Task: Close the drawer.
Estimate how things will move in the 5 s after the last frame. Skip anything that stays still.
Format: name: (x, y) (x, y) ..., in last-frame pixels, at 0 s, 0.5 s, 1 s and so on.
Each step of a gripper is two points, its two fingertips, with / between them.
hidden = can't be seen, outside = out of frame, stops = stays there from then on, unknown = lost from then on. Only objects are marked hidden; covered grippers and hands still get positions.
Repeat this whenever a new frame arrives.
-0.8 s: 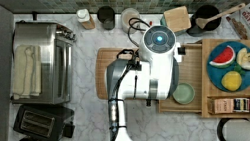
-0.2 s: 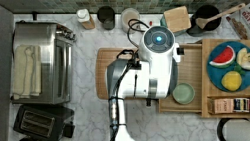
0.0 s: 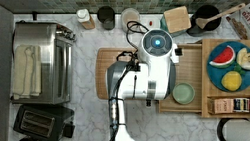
wooden drawer with black handle: (183, 78) (183, 78) (183, 78) (183, 78) (183, 78) (183, 78) (183, 78) (184, 78) (190, 78) (203, 78) (219, 78)
small green bowl: (184, 93) (184, 93) (184, 93) (184, 93) (184, 93) (184, 93) (184, 93) (185, 93) (190, 93) hidden hidden
gripper: (148, 66)/(146, 64) (141, 68)/(137, 67) (122, 70)/(119, 70) (122, 76)/(119, 75) (129, 75)/(126, 74) (132, 78)/(129, 78) (136, 76)/(133, 76) (146, 75)/(143, 75) (152, 74)/(149, 74) (163, 74)/(160, 74) (182, 73)/(179, 74)

